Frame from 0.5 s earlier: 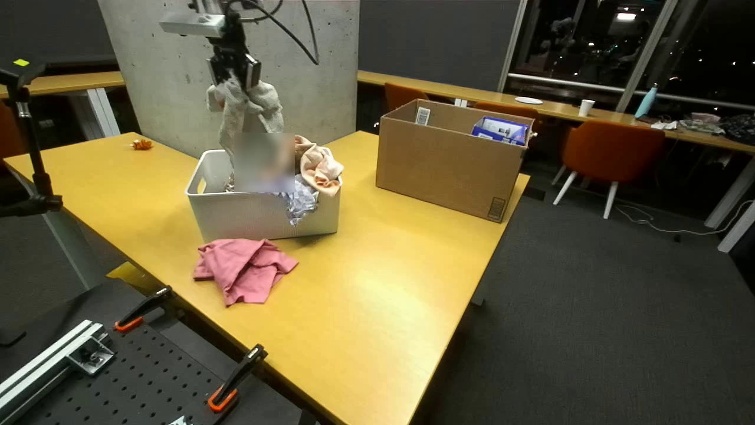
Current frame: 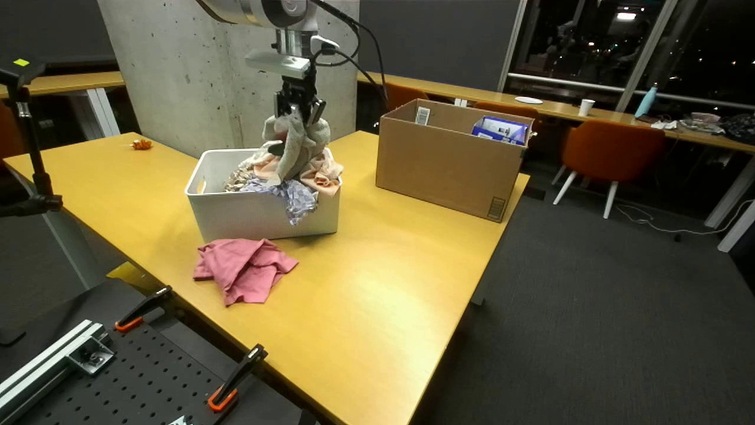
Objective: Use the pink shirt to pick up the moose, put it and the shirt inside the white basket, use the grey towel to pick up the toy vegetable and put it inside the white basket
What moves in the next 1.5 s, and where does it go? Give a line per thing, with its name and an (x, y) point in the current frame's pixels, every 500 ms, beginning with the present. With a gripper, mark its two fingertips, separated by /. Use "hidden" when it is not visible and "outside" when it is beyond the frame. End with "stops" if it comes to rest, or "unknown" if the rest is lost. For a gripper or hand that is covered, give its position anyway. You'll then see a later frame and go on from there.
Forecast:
grey towel: (295, 144) (292, 161) (288, 161) (285, 159)
gripper: (302, 135)/(302, 135) (300, 155)/(300, 155) (297, 172)/(293, 171) (289, 147)/(273, 144)

